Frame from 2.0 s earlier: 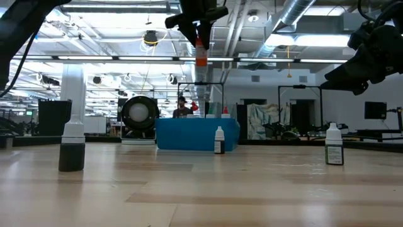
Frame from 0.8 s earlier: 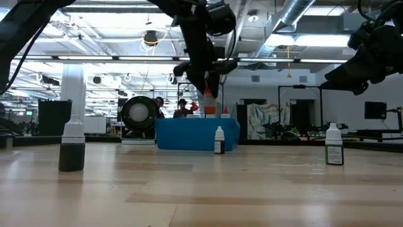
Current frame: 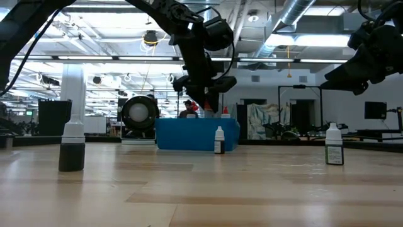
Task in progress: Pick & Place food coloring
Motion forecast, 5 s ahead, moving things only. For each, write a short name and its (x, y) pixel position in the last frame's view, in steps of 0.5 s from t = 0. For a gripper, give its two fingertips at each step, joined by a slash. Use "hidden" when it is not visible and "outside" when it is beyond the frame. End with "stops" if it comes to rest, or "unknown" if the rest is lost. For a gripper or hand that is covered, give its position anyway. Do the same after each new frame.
robot's left gripper: (209, 109)/(216, 111) (209, 120)/(216, 122) (208, 127)/(215, 129) (208, 128)/(216, 130) (207, 128)/(218, 131) (204, 128)/(216, 132) (196, 102)/(209, 102) (187, 68)/(200, 65) (173, 59)/(189, 53) (147, 40)/(165, 29) (99, 9)/outside

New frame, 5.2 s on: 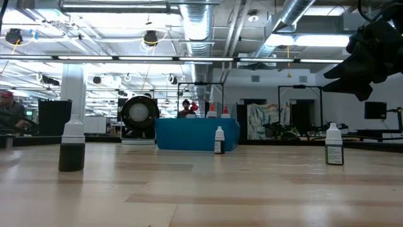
dark bottle with white cap: (72, 145) (72, 145) (72, 145) (72, 145) (72, 145) (73, 145) (74, 145) (118, 97) (165, 56) (182, 56) (182, 73)
robot's left gripper: outside (70, 26)/(106, 4) (58, 99)/(97, 82) (61, 122)/(99, 106) (57, 162)/(99, 147) (66, 171)/(109, 156) (79, 167)/(101, 159) (122, 117)/(134, 113) (170, 61)/(178, 60) (181, 67)/(187, 67) (179, 74)/(184, 75)

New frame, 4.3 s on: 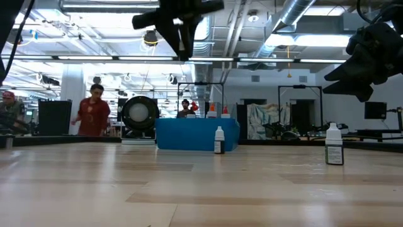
dark bottle with white cap: (183, 49) (182, 66) (182, 83) (181, 101) (180, 115) hidden hidden hidden hidden hidden hidden
robot's left gripper: (183, 59)/(189, 58) (178, 73)/(183, 74) (184, 84)/(189, 84) (179, 113)/(184, 113) (183, 120)/(188, 120) (183, 131)/(188, 131) (184, 139)/(189, 139) (183, 139)/(187, 140) (181, 139)/(190, 140) (182, 126)/(192, 126) (157, 94)/(167, 95)

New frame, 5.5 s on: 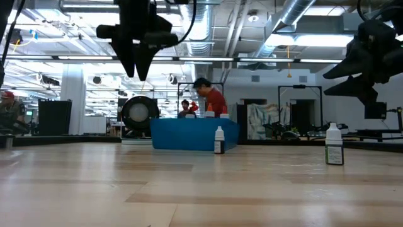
robot's left gripper: (131, 78)/(140, 82) (128, 72)/(138, 75) (113, 77)/(125, 75) (112, 83)/(119, 77) (102, 81)/(105, 73) (98, 70)/(99, 61) (103, 42)/(99, 29) (102, 54)/(97, 42) (99, 74)/(93, 64) (96, 88)/(89, 79) (93, 90)/(86, 80)
robot's right gripper: (323, 80)/(324, 94) (322, 66)/(321, 82) (323, 45)/(317, 63) (304, 37)/(298, 53) (254, 19)/(250, 31) (230, 44)/(227, 53) (230, 82)/(226, 87) (223, 104)/(217, 106) (225, 114)/(219, 116) (224, 115)/(217, 115) (223, 115)/(216, 114)

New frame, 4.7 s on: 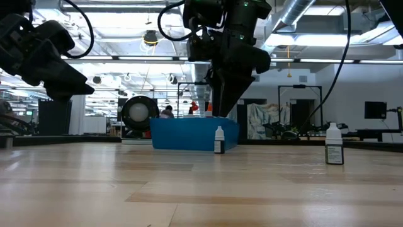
labeled dark bottle with white cap: (219, 141) (219, 141) (219, 141) (219, 141) (219, 141) (220, 141) (219, 141) (218, 141) (218, 141) (218, 141) (217, 130)
robot's left gripper: (94, 89)/(87, 80) (93, 89)/(86, 78) (101, 67)/(90, 57) (100, 55)/(88, 43) (95, 57)/(82, 44) (94, 64)/(80, 52) (93, 66)/(80, 54) (91, 73)/(77, 61) (89, 76)/(76, 64) stops
robot's right gripper: (223, 115)/(216, 115) (220, 115)/(213, 114) (217, 113)/(211, 113) (222, 115)/(215, 114) (234, 153)/(225, 148) (224, 149)/(218, 144) (220, 146)/(217, 143) (212, 135)/(210, 133) (216, 137)/(213, 135) (220, 138)/(216, 136) (220, 138)/(217, 137)

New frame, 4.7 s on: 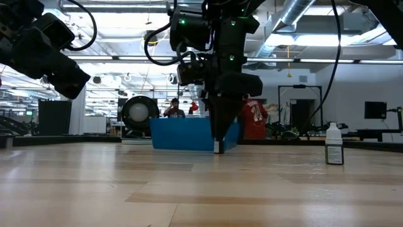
labeled dark bottle with white cap: (219, 141) (216, 124) (214, 107) (213, 86) (213, 66) (205, 72) (200, 75) (197, 76) (196, 93) (201, 115) hidden
robot's left gripper: (89, 76)/(76, 64) (89, 76)/(76, 64) (89, 76)/(76, 64) (89, 77)/(76, 65) (89, 77)/(76, 65) (94, 78)/(82, 68) (99, 81)/(90, 72) stops
robot's right gripper: (219, 138)/(216, 136) (219, 138)/(217, 137) (221, 131)/(219, 131) (215, 72)/(213, 74) (216, 61)/(214, 63) (206, 69)/(205, 70) (199, 75)/(199, 76) (197, 75)/(197, 75) (193, 88)/(194, 89) (201, 115)/(201, 114) (207, 129)/(207, 128)

